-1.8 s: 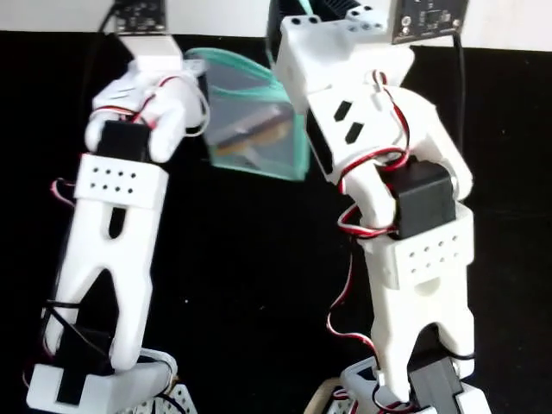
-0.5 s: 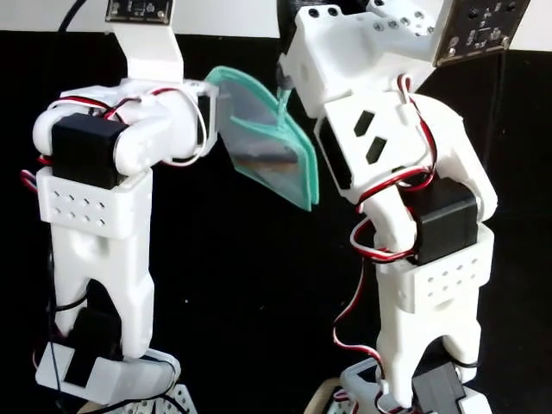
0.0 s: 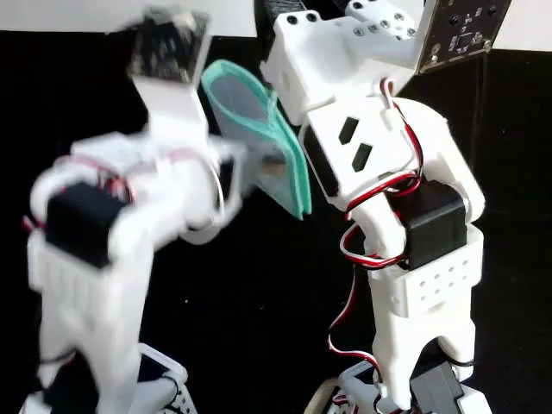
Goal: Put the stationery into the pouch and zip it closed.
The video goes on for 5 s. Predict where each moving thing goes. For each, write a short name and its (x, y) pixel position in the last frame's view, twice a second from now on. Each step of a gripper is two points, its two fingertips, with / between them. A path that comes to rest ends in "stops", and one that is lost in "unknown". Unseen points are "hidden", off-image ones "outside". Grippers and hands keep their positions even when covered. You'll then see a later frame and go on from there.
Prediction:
translucent pouch with mint trim: (257, 141) (248, 151) (248, 153) (247, 156) (235, 158) (229, 169) (227, 187) (221, 194) stops
left gripper: (217, 132)/(252, 150) (221, 159)/(256, 164) (227, 142)/(263, 148) (230, 131)/(264, 136) (221, 140)/(239, 144) (214, 158)/(222, 161) (209, 181)/(216, 186) (203, 188)/(210, 193) (202, 189)/(209, 193) (203, 189)/(209, 194) (198, 192)/(205, 196)
right gripper: (267, 57)/(274, 54) (253, 50)/(260, 47) (244, 50)/(251, 47) (237, 49)/(244, 47) (234, 45)/(241, 43) (241, 39)/(248, 36) (270, 27)/(277, 24) (301, 13)/(308, 11) (312, 4)/(319, 2) (318, 2)/(325, 1) outside

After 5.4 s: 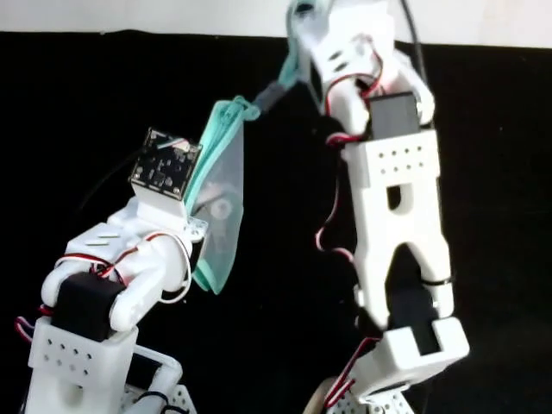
translucent pouch with mint trim: (216, 197) (189, 180) (163, 163) (155, 156) (218, 184) (245, 203) (241, 220) (258, 284) stops
left gripper: (196, 192)/(203, 197) (173, 178)/(181, 181) (150, 163)/(158, 166) (147, 160)/(156, 162) (222, 200)/(231, 205) (250, 214)/(271, 226) (234, 208)/(278, 236) (195, 141)/(265, 160) (182, 138)/(213, 142) (135, 219)/(142, 219) (120, 258)/(126, 258)
right gripper: (301, 10)/(332, 2) (315, 53)/(342, 46) (329, 97)/(351, 90) (340, 142)/(358, 137) (344, 196)/(356, 192) (343, 234)/(351, 232) (343, 251)/(351, 249) (347, 250)/(354, 248) (356, 250)/(364, 248) (392, 278)/(400, 277) (412, 291)/(421, 290)

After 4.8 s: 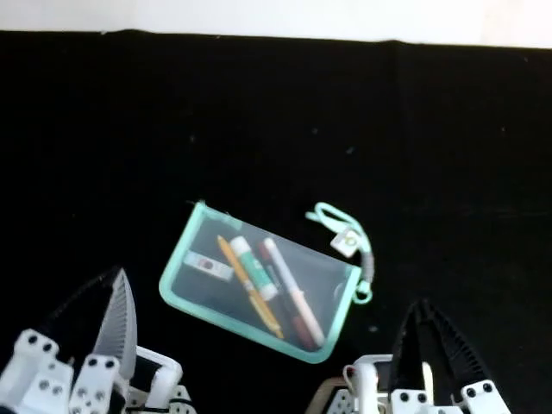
left gripper: (116, 267)/(122, 268) (125, 243)/(132, 244) (134, 220)/(142, 219) (140, 212)/(149, 212) (144, 243)/(152, 243) (147, 274)/(154, 274) stops
right gripper: (417, 301)/(426, 300) (405, 275)/(413, 274) (392, 249)/(400, 248) (385, 237)/(392, 236) (382, 258)/(390, 257) (379, 280)/(386, 279) stops

